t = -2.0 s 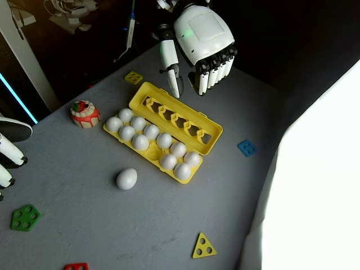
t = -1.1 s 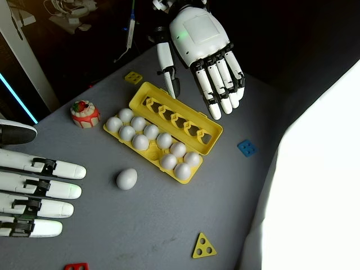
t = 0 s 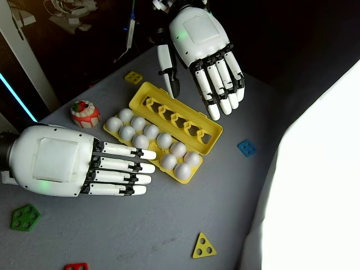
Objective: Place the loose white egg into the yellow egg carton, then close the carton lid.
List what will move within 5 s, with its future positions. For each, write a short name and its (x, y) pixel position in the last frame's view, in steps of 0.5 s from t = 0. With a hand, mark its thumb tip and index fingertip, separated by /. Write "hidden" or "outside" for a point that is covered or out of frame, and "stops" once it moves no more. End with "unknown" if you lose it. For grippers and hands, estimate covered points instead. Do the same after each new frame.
white egg: hidden hidden hidden (127, 179) (127, 179) (127, 179) (127, 179) (128, 179) (131, 170) (133, 161) (143, 146)
left robot hand: (101, 146)/(156, 155) (114, 151)/(162, 167) (118, 160)/(154, 173) (122, 170)/(157, 186) (121, 171)/(155, 186) (120, 172)/(153, 185) (122, 172)/(152, 185) (123, 172)/(151, 184) (126, 162)/(152, 176) (130, 151)/(154, 168) (139, 136)/(162, 152)
right robot hand: (174, 98)/(217, 120) (172, 101)/(211, 123) (160, 102)/(195, 128) (152, 104)/(187, 129) (156, 103)/(192, 127) (159, 101)/(196, 125) (158, 101)/(195, 123) (157, 101)/(194, 122) (160, 101)/(196, 122) (162, 102)/(198, 122) (167, 101)/(204, 120)

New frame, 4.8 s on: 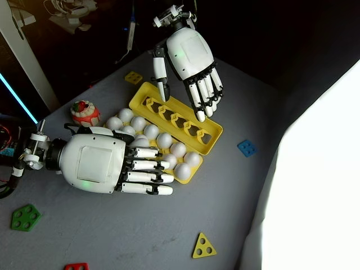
white egg: (139, 149) (149, 141) (153, 140) (157, 139) (159, 137) (160, 137) hidden hidden (154, 152) stops
left robot hand: (135, 139)/(159, 154) (145, 132)/(168, 148) (149, 131)/(173, 146) (153, 130)/(177, 144) (155, 129)/(179, 141) (157, 125)/(187, 142) (159, 122)/(202, 146) (144, 135)/(191, 166) (100, 150)/(148, 191) (60, 154)/(108, 199) (41, 152)/(89, 199)
right robot hand: (165, 101)/(202, 121) (170, 101)/(207, 119) (170, 101)/(207, 120) (171, 101)/(206, 120) (171, 101)/(207, 121) (171, 101)/(207, 121) (172, 102)/(209, 120) (179, 102)/(214, 119) (190, 103)/(218, 116) (197, 102)/(217, 112) (200, 102)/(216, 110)

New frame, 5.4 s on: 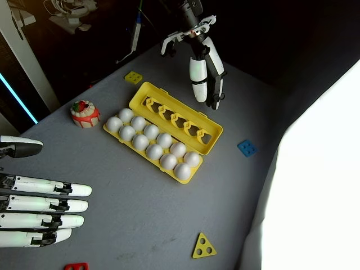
yellow egg carton: (163, 133) (163, 133) (163, 133) (163, 133) (162, 134) (162, 134) (160, 135) (157, 136) (155, 140) (153, 143) (151, 146)
left robot hand: (43, 146)/(92, 191) (43, 145)/(92, 187) (43, 145)/(92, 185) (43, 144)/(92, 184) stops
right robot hand: (201, 102)/(215, 109) (195, 107)/(207, 115) (191, 109)/(203, 115) (189, 110)/(201, 116) (190, 110)/(202, 118) (190, 109)/(203, 119) (182, 108)/(198, 121) (162, 106)/(185, 121) (134, 105)/(164, 123) (112, 106)/(143, 126) (96, 109)/(127, 129)

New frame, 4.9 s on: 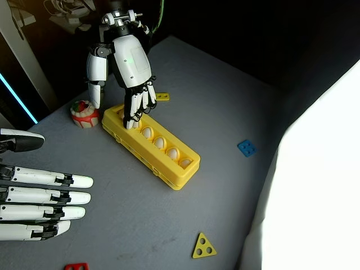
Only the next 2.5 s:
left robot hand: (44, 139)/(93, 182) (45, 140)/(93, 181) (45, 140)/(93, 183) (45, 140)/(75, 178) (45, 139)/(56, 174) (45, 139)/(45, 171)
right robot hand: (97, 108)/(128, 129) (96, 110)/(127, 131) (108, 111)/(139, 132) (132, 109)/(160, 121) (157, 106)/(181, 109) (172, 105)/(194, 102)

